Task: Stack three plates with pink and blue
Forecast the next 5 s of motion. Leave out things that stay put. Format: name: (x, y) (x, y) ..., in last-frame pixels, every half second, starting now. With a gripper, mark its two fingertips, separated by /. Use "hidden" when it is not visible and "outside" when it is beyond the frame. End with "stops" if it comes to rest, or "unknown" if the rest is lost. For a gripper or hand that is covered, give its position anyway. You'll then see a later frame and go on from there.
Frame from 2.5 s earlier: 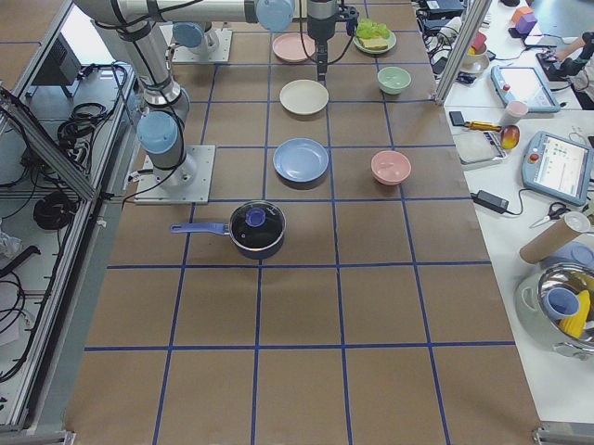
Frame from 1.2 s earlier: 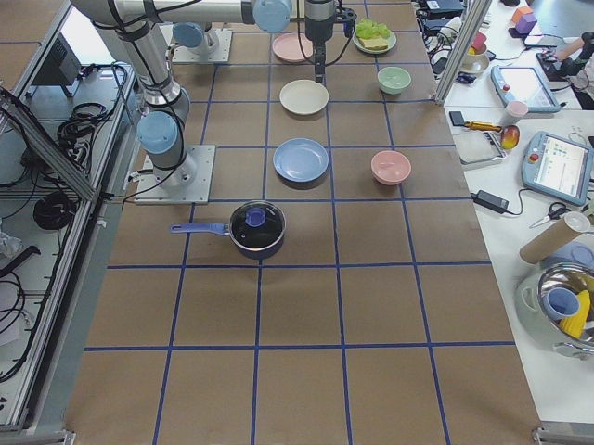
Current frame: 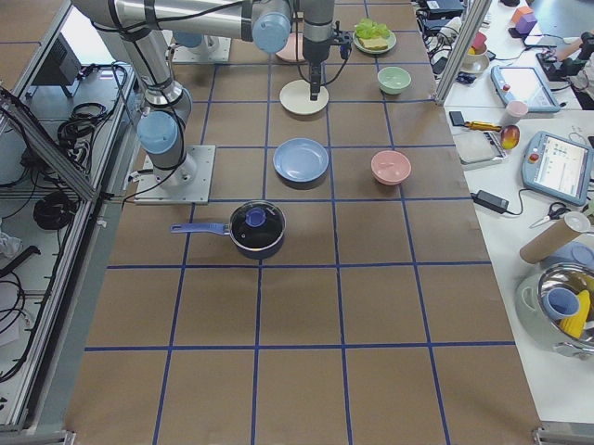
robot's left gripper: (288, 20)/(288, 32) (284, 31)/(285, 41) (286, 39)/(286, 48) (287, 44)/(287, 53) (289, 49)/(289, 58) (289, 52)/(288, 60) (289, 56)/(288, 63) (288, 58)/(288, 64) (288, 59)/(288, 60) (290, 58)/(290, 59) (296, 53)/(296, 53)
robot's right gripper: (313, 80)/(314, 98) (309, 121)/(308, 140) (301, 154)/(299, 174) (303, 165)/(301, 186) (304, 168)/(302, 189) (302, 170)/(300, 190) (300, 174)/(298, 192) (299, 181)/(298, 187) (297, 181)/(297, 183) (300, 174)/(299, 175) (304, 169)/(304, 170)

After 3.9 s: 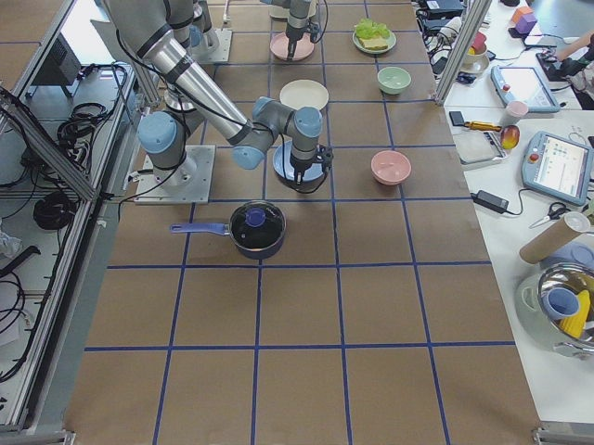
blue plate: (300, 160) (303, 156) (305, 152) (308, 149) (310, 145) stops
pink plate: (292, 45) (297, 43) (301, 40) (305, 37) (310, 41) (314, 47) (316, 57) (316, 67) (315, 76) (311, 86) (308, 91)
robot's left gripper: (288, 59)/(288, 60) (289, 58)/(289, 59) (295, 54)/(295, 54) (300, 50)/(300, 51) (307, 51)/(307, 52) (312, 62)/(312, 62) (316, 79)/(316, 80) (321, 92)/(321, 93) (314, 96)/(314, 97) (311, 103)/(311, 104) (311, 104)/(311, 105)
robot's right gripper: (297, 182)/(297, 184) (298, 176)/(298, 177) (304, 169)/(304, 170) (307, 166)/(307, 167) (309, 162)/(309, 163) stops

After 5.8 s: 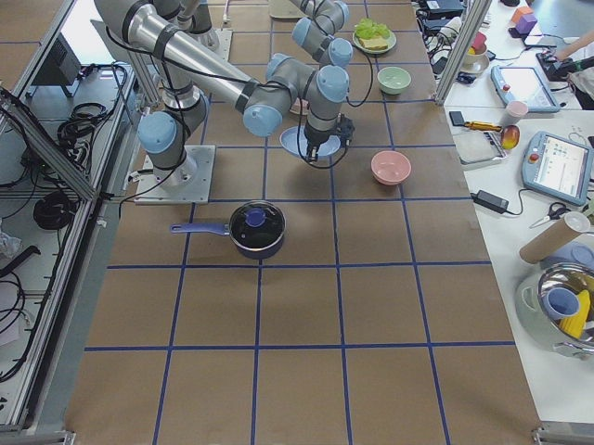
blue plate: (310, 142) (310, 141) (310, 140) (309, 137) (308, 130) (306, 112) (306, 104) (305, 95) stops
robot's left gripper: (309, 105)/(309, 106) (309, 107)/(309, 108) (307, 98)/(310, 110) (313, 75)/(318, 95) (327, 39)/(332, 57) (328, 12)/(331, 29) outside/(320, 11) outside/(307, 6) outside outside outside
robot's right gripper: (309, 159)/(309, 161) (309, 159)/(309, 160) (309, 159)/(309, 160) (309, 156)/(308, 158) (306, 148)/(306, 149) (304, 129)/(303, 130) (299, 111)/(299, 112) (298, 108)/(298, 109) (300, 107)/(300, 108) (302, 104)/(300, 107) (312, 92)/(309, 104)

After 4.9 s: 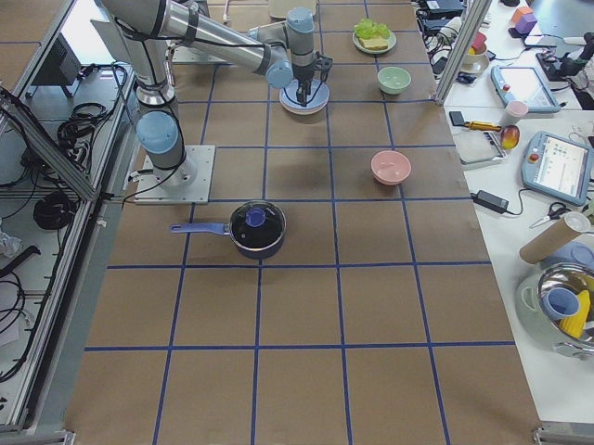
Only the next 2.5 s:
robot's right gripper: (307, 96)/(303, 107) (324, 89)/(323, 102) (336, 83)/(336, 98) (333, 55)/(334, 74) stops

